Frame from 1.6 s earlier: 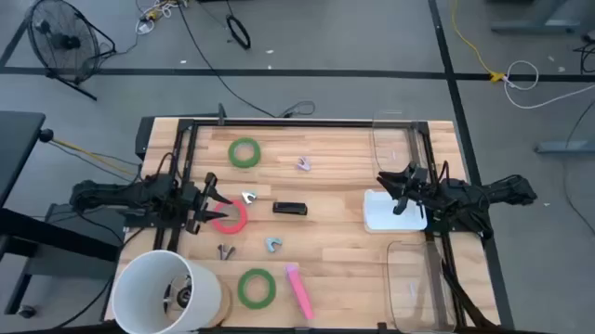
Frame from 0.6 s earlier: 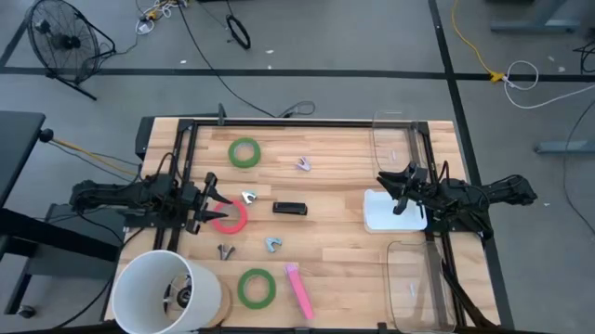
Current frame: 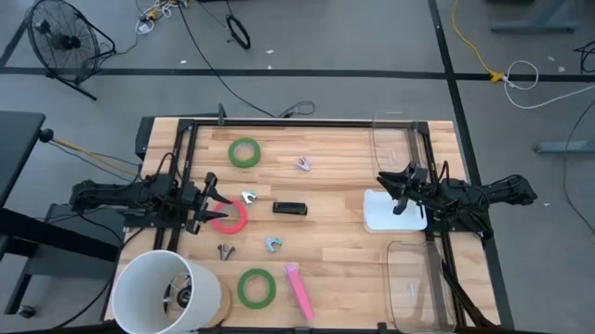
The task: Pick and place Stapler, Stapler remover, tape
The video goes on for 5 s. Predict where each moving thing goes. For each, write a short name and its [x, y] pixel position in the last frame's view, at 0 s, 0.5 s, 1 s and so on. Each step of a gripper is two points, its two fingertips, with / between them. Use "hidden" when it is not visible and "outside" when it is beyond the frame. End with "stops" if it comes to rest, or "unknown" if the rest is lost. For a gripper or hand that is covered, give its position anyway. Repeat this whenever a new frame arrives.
robot's left gripper: [233, 205]/[229, 217] [233, 205]/[229, 216] [232, 195]/[230, 206] [233, 185]/[232, 196] [238, 162]/[241, 172] [285, 151]/[286, 161] [298, 155]/[299, 165] [299, 156]/[300, 166] [301, 156]/[302, 169] [300, 157]/[301, 170] [300, 161]/[301, 174]
robot's right gripper: [376, 178]/[378, 173] [378, 175]/[379, 171] [389, 164]/[390, 159] [377, 137]/[381, 131] [347, 125]/[351, 119] [344, 132]/[347, 126] [343, 141]/[346, 134] stops

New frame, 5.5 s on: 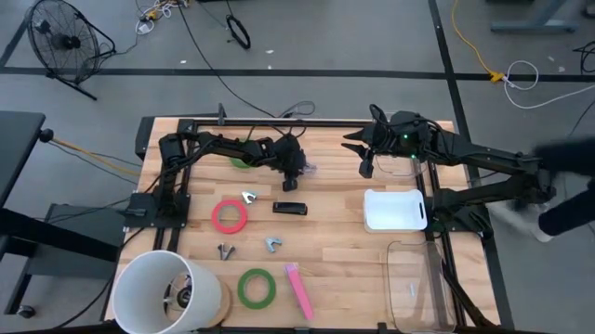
purple staple remover: [309, 168] hidden hidden hidden hidden hidden hidden hidden [280, 156] [294, 155] [306, 156]
robot's left gripper: [303, 169]/[303, 174] [302, 172]/[302, 172] [293, 147]/[293, 149] [276, 137]/[283, 144] [272, 138]/[282, 144] [275, 139]/[283, 144] [275, 141]/[282, 144] [278, 144]/[279, 144] [282, 143]/[282, 143] [301, 144]/[301, 144] [307, 151]/[307, 151]
robot's right gripper: [342, 144]/[343, 138] [342, 145]/[344, 138] [343, 145]/[344, 139] [343, 145]/[344, 139] [342, 146]/[344, 139] [343, 146]/[344, 140] [342, 147]/[344, 141] [342, 147]/[344, 141] [343, 149]/[345, 142] [337, 157]/[339, 151] [311, 165]/[313, 151]

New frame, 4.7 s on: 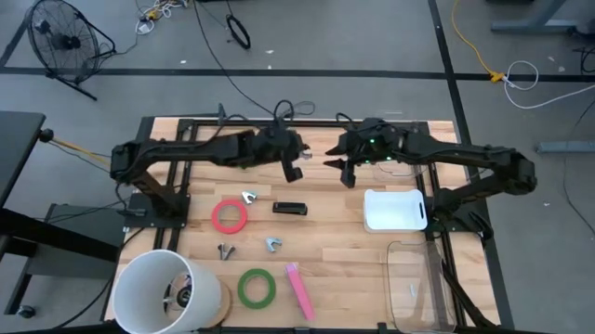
purple staple remover: [304, 154] [308, 158] [311, 161] hidden hidden hidden hidden [378, 220] stops
robot's left gripper: [306, 147]/[306, 147] [308, 153]/[308, 153] [310, 155]/[310, 155] [307, 152]/[307, 154] [278, 156]/[279, 160] [258, 158]/[259, 161] [257, 164]/[259, 167] [255, 166]/[256, 169] [250, 149]/[252, 151] [252, 159]/[253, 162] [247, 156]/[253, 166]
robot's right gripper: [324, 162]/[326, 154] [307, 164]/[310, 149] [305, 158]/[305, 155] [310, 156]/[310, 156] [357, 165]/[357, 165] [391, 193]/[391, 193] [391, 207]/[394, 202] [377, 207]/[381, 195] [355, 200]/[356, 187] stops

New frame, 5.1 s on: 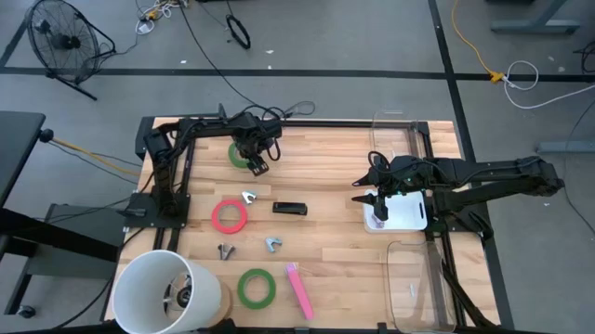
green tape roll: [244, 152] [241, 156] [250, 153] [283, 146] [297, 156] [309, 165] [315, 169] [323, 163] [362, 139] [389, 125] [391, 136]
robot's left gripper: [247, 156]/[253, 167] [242, 165]/[245, 172] [249, 161]/[251, 165] [283, 157]/[283, 162] [296, 174]/[294, 179] [308, 181]/[306, 187] [314, 188]/[311, 194] [316, 181]/[312, 195] [299, 179]/[297, 192] stops
robot's right gripper: [352, 198]/[353, 185] [351, 198]/[351, 184] [350, 189]/[353, 176] [344, 173]/[348, 160] [329, 161]/[334, 148] [318, 161]/[323, 148] [317, 155]/[320, 147] [320, 153]/[321, 150] [370, 130]/[373, 128] [399, 121]/[402, 120] [403, 130]/[406, 128]

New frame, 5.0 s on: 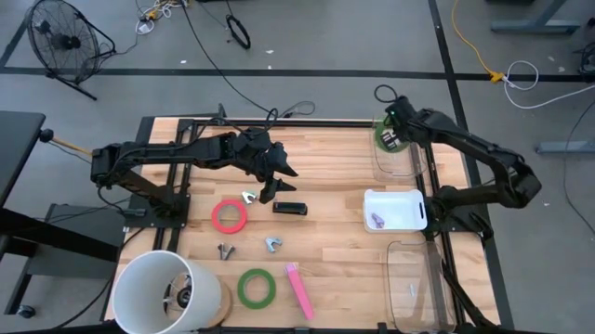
robot's left gripper: [298, 177]/[296, 190] [297, 178]/[295, 190] [297, 178]/[295, 191] [297, 178]/[295, 191] [296, 179]/[295, 191] [296, 179]/[295, 191] [296, 178]/[295, 191] [295, 174]/[294, 187] [261, 178]/[263, 190] [221, 196]/[222, 209] [220, 202]/[223, 214]
robot's right gripper: [403, 130]/[406, 128] [408, 133]/[411, 131] [405, 138]/[415, 130] [404, 137]/[415, 128] [400, 139]/[410, 132] [391, 142]/[401, 136] [381, 138]/[390, 132] [376, 135]/[385, 130] [355, 164]/[358, 156] [346, 186]/[347, 175] [345, 189]/[346, 178]

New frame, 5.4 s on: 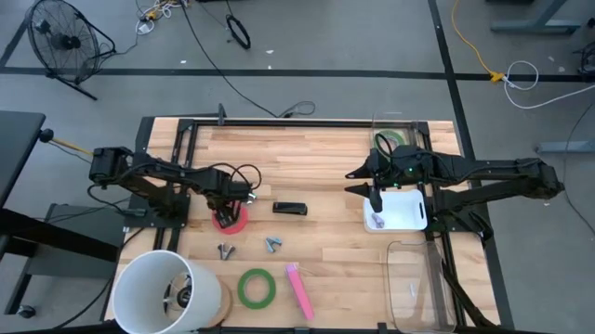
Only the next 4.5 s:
red tape roll: [230, 217] [247, 200] [264, 182] [283, 163] [300, 149] [308, 145] [331, 137] [377, 125] [383, 131] [391, 134]
robot's left gripper: [219, 205]/[224, 214] [222, 209]/[225, 213] [237, 185]/[239, 190] [275, 141]/[278, 146] [292, 131]/[296, 135] [294, 131]/[298, 136] [283, 131]/[292, 141] [282, 134]/[289, 143] [284, 137]/[291, 146] [284, 139]/[291, 148]
robot's right gripper: [345, 189]/[345, 177] [345, 189]/[345, 177] [340, 183]/[343, 172] [325, 166]/[328, 155] [313, 159]/[319, 147] [314, 152]/[316, 148] [342, 139]/[346, 135] [382, 131]/[386, 128] [394, 133]/[397, 131] [396, 137]/[399, 136]

